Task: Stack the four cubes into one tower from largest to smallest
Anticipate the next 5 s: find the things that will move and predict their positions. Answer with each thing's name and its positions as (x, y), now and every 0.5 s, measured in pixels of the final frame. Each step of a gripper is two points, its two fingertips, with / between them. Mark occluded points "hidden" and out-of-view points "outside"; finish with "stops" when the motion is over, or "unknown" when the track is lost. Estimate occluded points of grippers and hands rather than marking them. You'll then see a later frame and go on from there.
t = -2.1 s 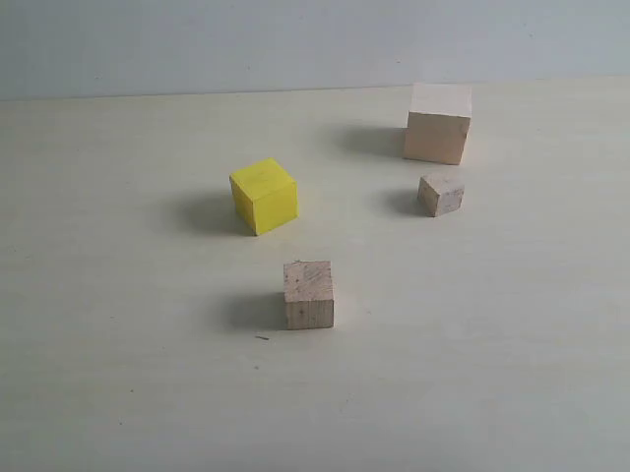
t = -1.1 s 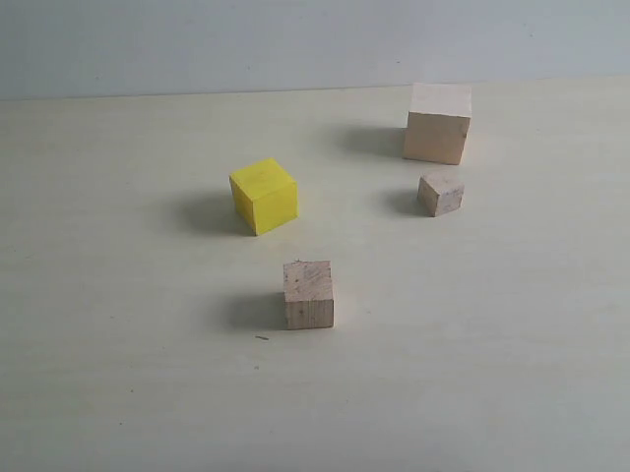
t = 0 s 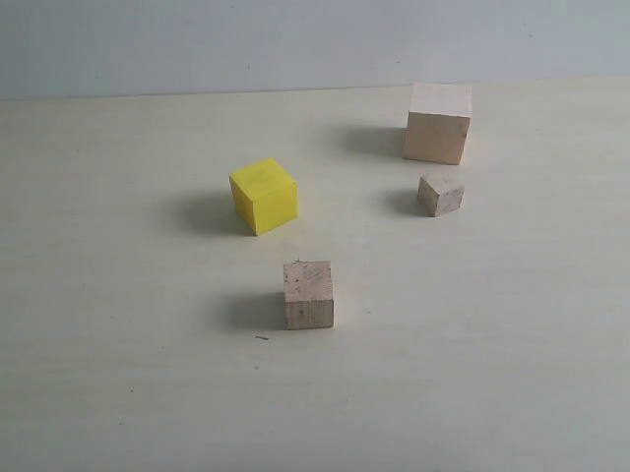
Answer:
robot's left gripper: outside outside outside outside outside (28, 57)/(28, 58) (100, 98)/(101, 98) (182, 113)/(183, 114) (318, 73)/(319, 73) (366, 63)/(394, 74) (376, 50)/(445, 78)

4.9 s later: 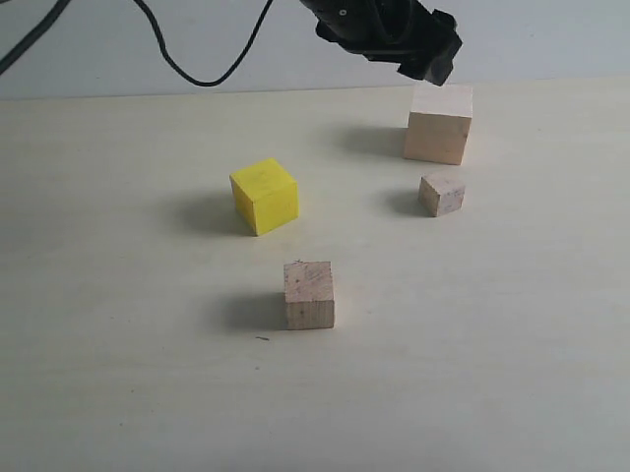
large wooden cube: (438, 123) (438, 123) (438, 123) (438, 123) (438, 123) (438, 123) (440, 124) (441, 124) (413, 107) (375, 111) (326, 126)
robot's left gripper: (376, 48)/(440, 75) (386, 64)/(464, 90) (410, 63)/(490, 80) (415, 91)/(489, 105) (416, 95)/(488, 110) (416, 54)/(489, 79) (404, 109)/(474, 126) (408, 124)/(468, 133) (385, 77)/(449, 93) (326, 91)/(390, 109) (310, 58)/(379, 75)

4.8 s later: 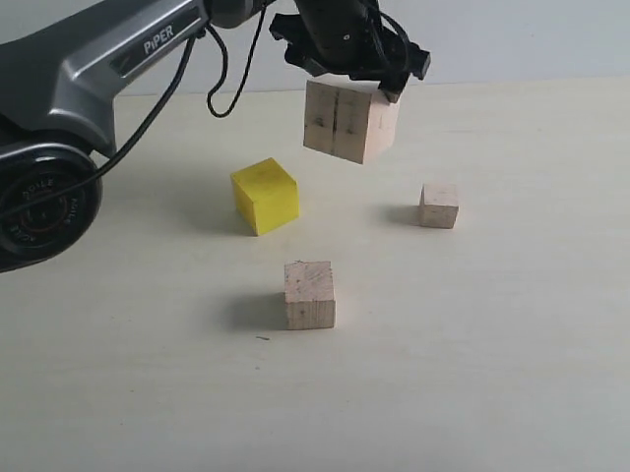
large wooden cube: (351, 117) (287, 140) (222, 164) (157, 187) (174, 225) (203, 240) (224, 244) (230, 240) (235, 239) (231, 242) (226, 247)
robot's left gripper: (321, 70)/(388, 88) (270, 21)/(342, 35) (152, 15)/(232, 27) (118, 152)/(195, 152) (133, 193)/(205, 194) (172, 209)/(237, 217) (190, 213)/(255, 225) (214, 213)/(274, 234) (205, 227)/(269, 234) (193, 246)/(262, 236) (191, 247)/(260, 238)

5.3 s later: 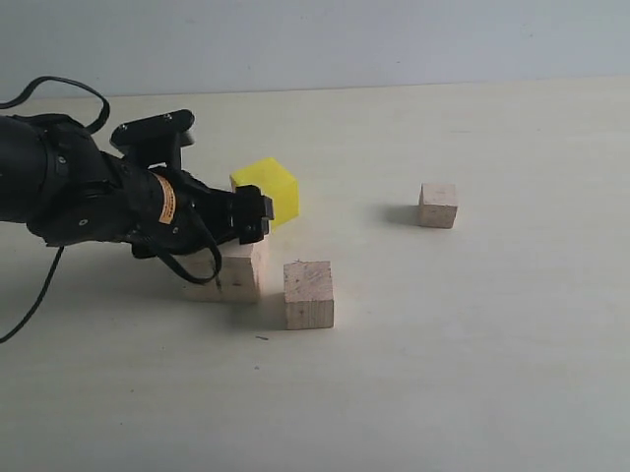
large wooden cube: (223, 250) (193, 254) stops
robot's left gripper: (186, 252)/(259, 242) (159, 270)/(243, 254) (149, 237)/(236, 221) (87, 145)/(189, 145) outside/(33, 64) outside outside outside outside outside outside
robot's right gripper: outside outside outside outside outside outside outside outside (346, 71)/(352, 68) (258, 125)/(322, 89) (222, 171)/(288, 135)

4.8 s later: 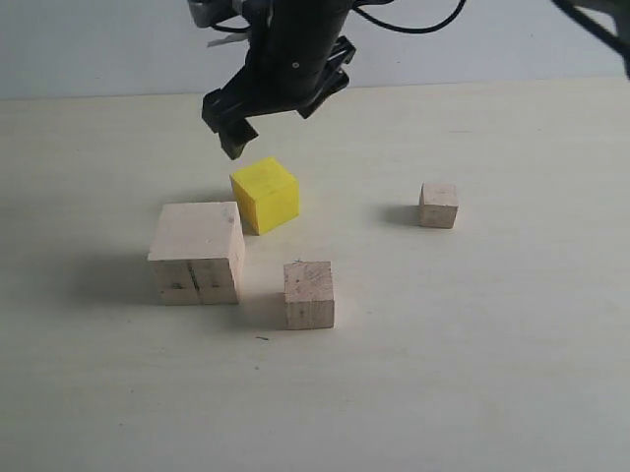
yellow cube: (264, 196) (265, 195) (270, 178) (271, 103) (259, 70) (173, 150) (173, 195) (179, 199) (184, 210) stops
robot's right gripper: (232, 151)/(300, 114) (225, 182)/(288, 147) (253, 195)/(296, 171) (248, 101)/(304, 85) (204, 66)/(275, 46) (130, 157)/(205, 149) (139, 197)/(210, 191) (145, 192)/(215, 191) (153, 206)/(220, 204) (134, 215)/(233, 215) (107, 114)/(229, 100)

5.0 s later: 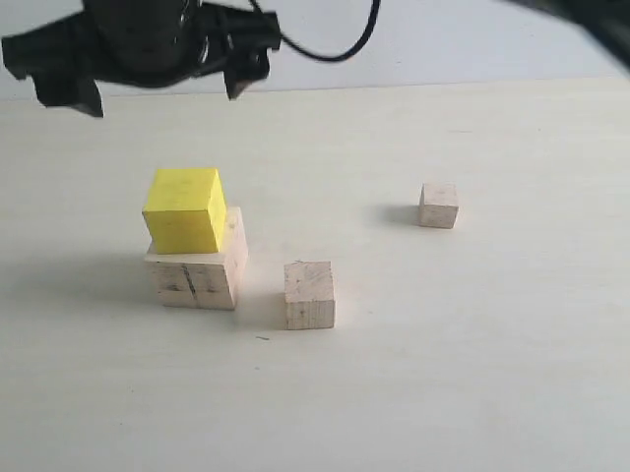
large wooden cube: (197, 258) (197, 258) (197, 258) (197, 258) (201, 256) (207, 256) (229, 253) stops
yellow cube: (184, 210) (184, 210) (184, 210) (184, 210) (190, 210) (196, 209) (219, 206) (225, 206) stops
robot's left gripper: outside outside (45, 242)/(45, 242) (121, 258)/(122, 258) (151, 268)/(152, 268) (164, 260)/(165, 260) (186, 255)/(187, 255) (191, 240)/(191, 240) (122, 185)/(123, 185) (101, 174)/(101, 173) (102, 171)/(102, 171)
robot's right gripper: (103, 101)/(229, 85) (244, 53)/(361, 12) (394, 112)/(487, 77) (451, 191)/(477, 179) (430, 212)/(447, 205) (390, 211)/(407, 206) (341, 239)/(357, 235) (251, 192)/(318, 180) (194, 196)/(276, 168) (189, 201)/(267, 178) (184, 212)/(261, 193)

